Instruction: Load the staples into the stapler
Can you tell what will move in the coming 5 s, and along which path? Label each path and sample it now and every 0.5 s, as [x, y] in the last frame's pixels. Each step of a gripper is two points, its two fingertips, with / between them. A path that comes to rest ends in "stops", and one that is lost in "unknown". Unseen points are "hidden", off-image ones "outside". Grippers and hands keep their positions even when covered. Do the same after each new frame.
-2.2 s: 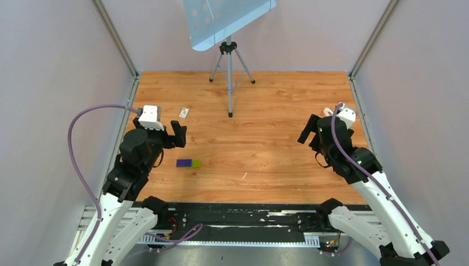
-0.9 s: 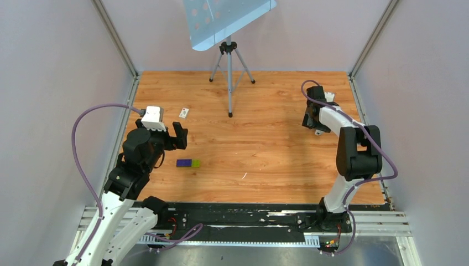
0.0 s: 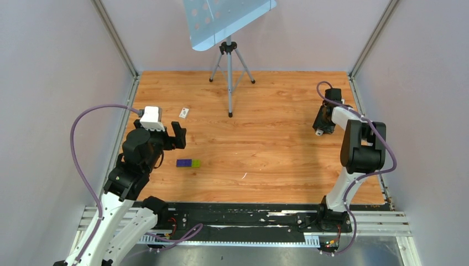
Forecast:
pale blue stapler: [320, 130] [288, 128] [254, 138] [241, 145] [238, 145] [235, 146] [233, 152] [232, 158] [232, 162] [232, 167] [235, 154]
robot's left gripper: [161, 127]/[185, 128] [164, 128]/[187, 129] [193, 131]/[209, 131] [215, 135]/[227, 136] [226, 142]/[234, 143] [232, 142]/[235, 143] [223, 140]/[226, 143] [227, 151]/[229, 156] [229, 157]/[230, 163] [229, 159]/[230, 165] [223, 136]/[232, 145]
robot's right gripper: [316, 129]/[323, 132] [284, 125]/[291, 125] [247, 150]/[254, 147] [236, 154]/[242, 150] [232, 152]/[238, 149] [231, 153]/[239, 148] [238, 155]/[253, 142] [241, 162]/[247, 148] [234, 170]/[235, 154] [233, 166]/[233, 161] [238, 154]/[239, 149]

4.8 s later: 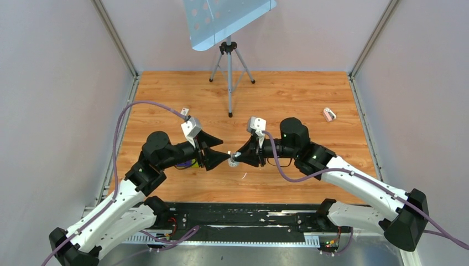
pale blue stapler: [234, 159] [237, 145] [236, 146] [237, 148] [238, 148] [235, 148] [232, 146] [232, 144] [230, 142] [228, 140] [238, 146]
robot's left gripper: [224, 142]/[230, 155] [226, 143]/[235, 147] [223, 139]/[231, 142] [228, 139]/[235, 141] [231, 145]/[235, 145] [229, 144]/[229, 144] [221, 139]/[222, 139] [221, 138]/[221, 138] [219, 136]/[219, 136] [218, 136]/[218, 136] [212, 135]/[221, 140]
robot's right gripper: [235, 158]/[236, 153] [238, 145]/[240, 140] [237, 146]/[239, 142] [237, 146]/[239, 142] [235, 146]/[238, 142] [233, 147]/[236, 143] [240, 155]/[243, 151] [239, 157]/[248, 147] [241, 147]/[252, 143] [239, 145]/[242, 145] [251, 141]/[253, 141]

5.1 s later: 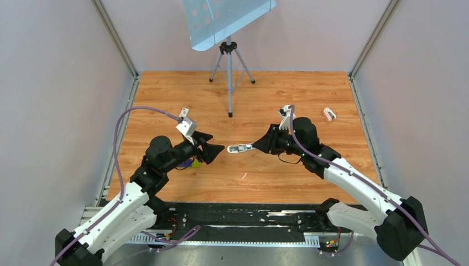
pale blue stapler: [241, 148] [245, 162] [247, 159] [248, 157] [250, 151] [251, 143] hidden hidden [252, 129] stops
robot's left gripper: [213, 136]/[224, 146] [232, 140]/[239, 157] [242, 150]/[249, 165] [246, 153]/[250, 160] [251, 153]/[254, 157] [250, 136]/[254, 138] [252, 127]/[257, 128] [247, 127]/[259, 129] [228, 118]/[249, 124] [207, 141]/[225, 155] [190, 135]/[210, 148]
robot's right gripper: [254, 144]/[257, 144] [253, 150]/[256, 150] [253, 148]/[255, 148] [253, 147]/[256, 146] [256, 146]/[261, 145] [268, 144]/[286, 144] [281, 147]/[302, 148] [284, 148]/[305, 148] [286, 131]/[309, 130] [309, 119]/[328, 115] [318, 119]/[336, 116]

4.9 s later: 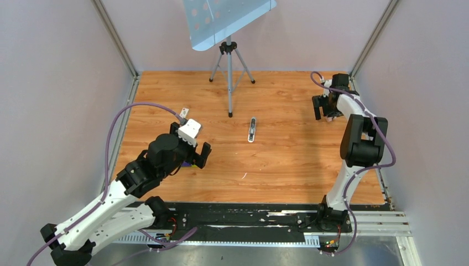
pink stapler: [329, 114] [329, 114] [325, 116] [304, 120] [270, 131] [245, 140] [241, 140] [239, 140] [235, 143] stops
robot's left gripper: [191, 136]/[211, 149] [187, 134]/[208, 146] [185, 133]/[206, 144] [187, 133]/[208, 142] [201, 133]/[220, 137] [222, 134]/[236, 134] [235, 134]/[244, 134] [239, 136]/[243, 136] [233, 137]/[237, 137] stops
robot's right gripper: [318, 119]/[336, 116] [318, 119]/[333, 116] [321, 119]/[327, 118] [305, 119]/[310, 120] [264, 135]/[268, 135] [240, 144]/[243, 142] [238, 142]/[242, 140] [235, 146]/[242, 139] [239, 154]/[245, 145] [238, 152]/[242, 146] [235, 152]/[239, 148]

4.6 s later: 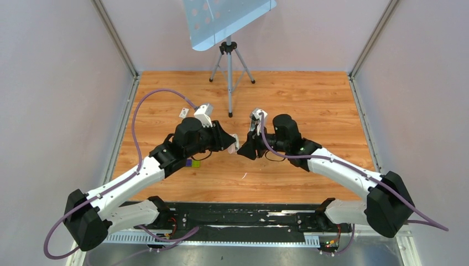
pink stapler: [233, 144] [234, 143] [234, 143] [238, 147] [239, 152] [239, 156] [239, 158] [238, 160] [236, 160] [234, 154] [234, 150]
robot's left gripper: [231, 139]/[235, 139] [231, 138]/[235, 138] [227, 138]/[236, 138] [226, 133]/[233, 148] [236, 145]/[233, 162] [243, 153]/[237, 166] [244, 157]/[238, 168] [242, 161]/[240, 165] [235, 158]/[234, 163] [232, 150]/[233, 155] [231, 148]/[232, 153]
robot's right gripper: [237, 152]/[241, 147] [235, 151]/[238, 148] [236, 148]/[236, 148] [243, 153]/[243, 153] [243, 161]/[243, 161] [243, 163]/[243, 163] [243, 163]/[243, 163] [243, 164]/[243, 164] [242, 163]/[242, 163] [242, 163]/[244, 162] [246, 155]/[249, 145]

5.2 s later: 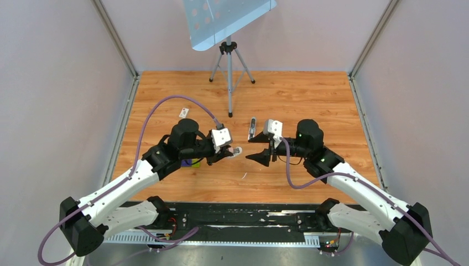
pink stapler: [234, 152] [234, 155] [231, 156] [230, 152] [232, 150] [232, 150] [232, 151] [232, 154] [232, 155] [238, 147] [248, 138]
robot's left gripper: [231, 149]/[233, 153] [231, 152]/[232, 156] [230, 151]/[231, 155] [223, 145]/[225, 149] [221, 142]/[223, 145] [223, 139]/[225, 142] [225, 140]/[227, 144] [227, 143]/[228, 146] [227, 143]/[228, 147] [209, 123]/[223, 143] [193, 125]/[212, 139]
robot's right gripper: [245, 156]/[248, 141] [234, 160]/[234, 145] [233, 159]/[232, 153] [235, 153]/[235, 149] [242, 154]/[242, 151] [241, 155]/[242, 149] [235, 161]/[237, 145] [228, 161]/[227, 148] [226, 157]/[226, 151] [229, 147]/[230, 142] [258, 129]/[263, 127]

